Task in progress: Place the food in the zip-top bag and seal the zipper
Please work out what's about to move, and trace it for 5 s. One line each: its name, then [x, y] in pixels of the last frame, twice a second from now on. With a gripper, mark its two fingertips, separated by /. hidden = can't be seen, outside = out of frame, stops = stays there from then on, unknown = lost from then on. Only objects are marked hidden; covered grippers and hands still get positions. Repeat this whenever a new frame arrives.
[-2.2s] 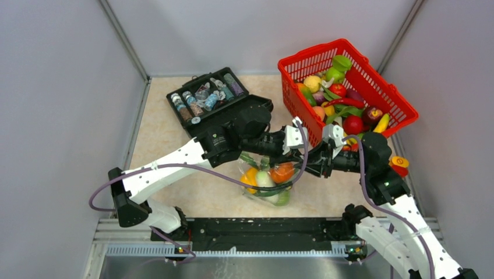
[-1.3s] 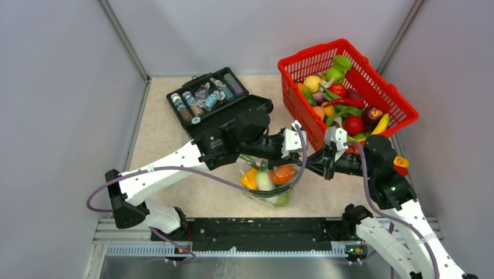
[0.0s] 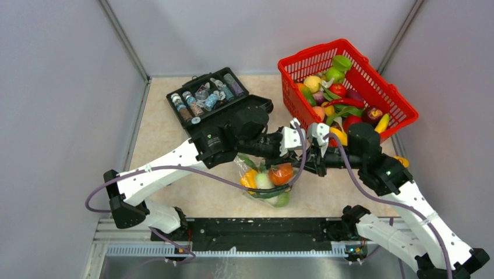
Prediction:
robot's left gripper: [298, 161]/[298, 161] [297, 159]/[297, 159] [289, 159]/[289, 159] [292, 162]/[292, 163] [293, 162]/[293, 162] [287, 162]/[287, 162] [284, 160]/[284, 160] [281, 162]/[281, 162] stops
robot's right gripper: [291, 163]/[291, 163] [294, 160]/[294, 160] [293, 159]/[293, 159] [289, 163]/[290, 156] [288, 163]/[288, 163] [293, 161]/[293, 161] [298, 167]/[304, 151] [306, 138]/[320, 127] [314, 117]/[339, 116] [294, 153]/[305, 131] [286, 164]/[288, 149]

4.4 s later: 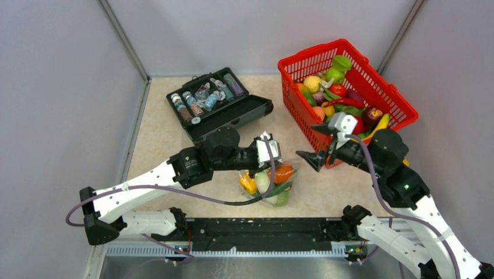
robot's left gripper: [281, 162]/[281, 162] [280, 162]/[280, 162] [281, 162]/[281, 162] [280, 160]/[280, 160] [263, 158]/[264, 158] [265, 159]/[265, 160] [268, 160]/[268, 160] [269, 160]/[269, 160] [265, 159]/[265, 159] [253, 158]/[253, 158] [258, 160]/[258, 161]
robot's right gripper: [296, 150]/[309, 128] [287, 165]/[288, 148] [285, 163]/[285, 156] [289, 157]/[289, 157] [289, 156]/[289, 156] [285, 163]/[288, 142] [277, 161]/[278, 146] [269, 162]/[269, 160] [271, 158]/[271, 158] [271, 159]/[271, 157] [258, 166]/[259, 149]

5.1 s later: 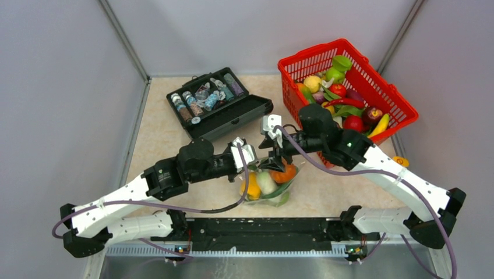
clear zip-top bag of vegetables: [268, 181] [266, 181] [264, 181] [261, 179] [263, 174] [268, 163] [272, 157] stops
robot's left gripper: [258, 160]/[258, 161] [256, 161]/[256, 161] [250, 160]/[250, 160] [227, 158]/[228, 159] [208, 142]/[225, 158] [202, 139]/[225, 154] [201, 139]/[224, 153] [208, 141]/[231, 153] [197, 139]/[222, 146] [178, 121]/[203, 121] [146, 122]/[167, 112]
robot's right gripper: [258, 166]/[259, 150] [256, 161]/[256, 156] [256, 159]/[256, 159] [257, 154]/[257, 154] [261, 152]/[261, 152] [268, 144]/[278, 132] [269, 148]/[283, 136] [269, 167]/[283, 159] [280, 144]/[297, 134] [308, 111]/[333, 107] [347, 95]/[372, 100]

